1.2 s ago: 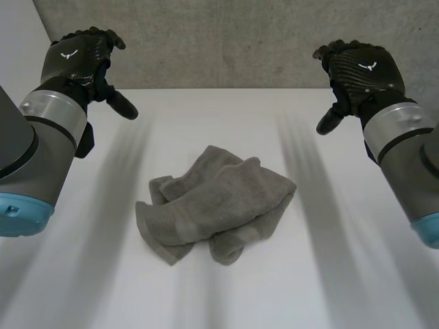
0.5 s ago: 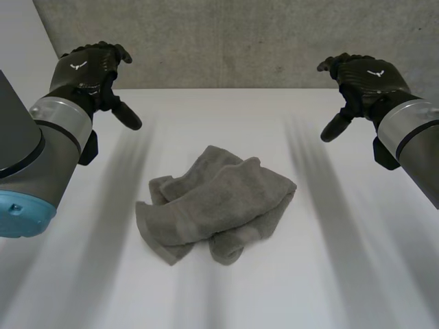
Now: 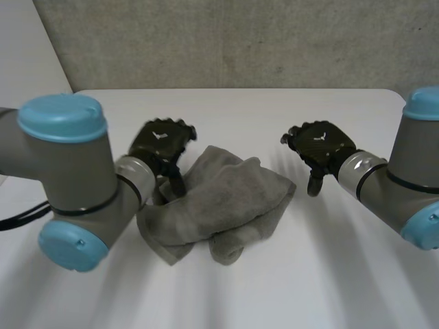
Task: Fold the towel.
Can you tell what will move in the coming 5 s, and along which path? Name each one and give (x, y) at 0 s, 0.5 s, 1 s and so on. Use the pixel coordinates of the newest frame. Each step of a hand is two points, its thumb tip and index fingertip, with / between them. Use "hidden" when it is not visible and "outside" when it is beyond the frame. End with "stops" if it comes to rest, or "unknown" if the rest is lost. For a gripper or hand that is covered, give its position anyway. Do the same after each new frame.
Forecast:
gray towel: (215, 204) (215, 204) (223, 178) (185, 159) (168, 186) (152, 214) (165, 217) (187, 215) (205, 196) (205, 113) (206, 31)
left robot hand: (180, 193)/(194, 138) (202, 226)/(219, 198) (188, 141)/(195, 113) (125, 104)/(127, 72) (112, 146)/(128, 100) (99, 188)/(129, 127) (113, 208)/(140, 156) (133, 223)/(153, 184) (150, 234)/(163, 207) outside outside
right robot hand: (312, 193)/(283, 142) (291, 197)/(278, 182) (318, 125)/(305, 110) (293, 162)/(274, 111) (278, 174)/(259, 129) (264, 186)/(244, 147) (282, 182)/(264, 150) (310, 173)/(293, 151) (334, 154)/(318, 138) (345, 93)/(329, 74) (357, 31)/(340, 10)

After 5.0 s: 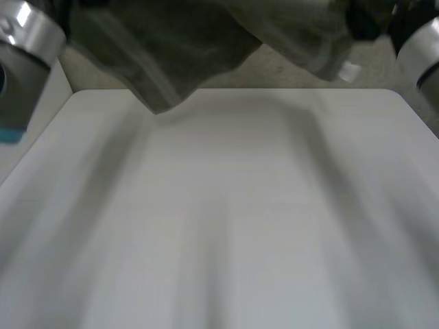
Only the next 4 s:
gray towel: (206, 31) (223, 91) (240, 151) (247, 180) (247, 185) (246, 183) (251, 186) (255, 189) (257, 191)
left robot hand: outside outside (127, 212)/(141, 193) (126, 215)/(142, 192) (123, 220)/(141, 192) (118, 218)/(129, 190) (116, 199)/(129, 175) (114, 180)/(128, 160) (112, 169)/(128, 151)
right robot hand: (357, 31)/(340, 10) (362, 98)/(347, 81) (366, 165)/(354, 153) (366, 201)/(356, 189) (365, 212)/(355, 200) (373, 206)/(363, 195) (374, 188)/(363, 178) (375, 171)/(363, 161) (375, 161)/(364, 151)

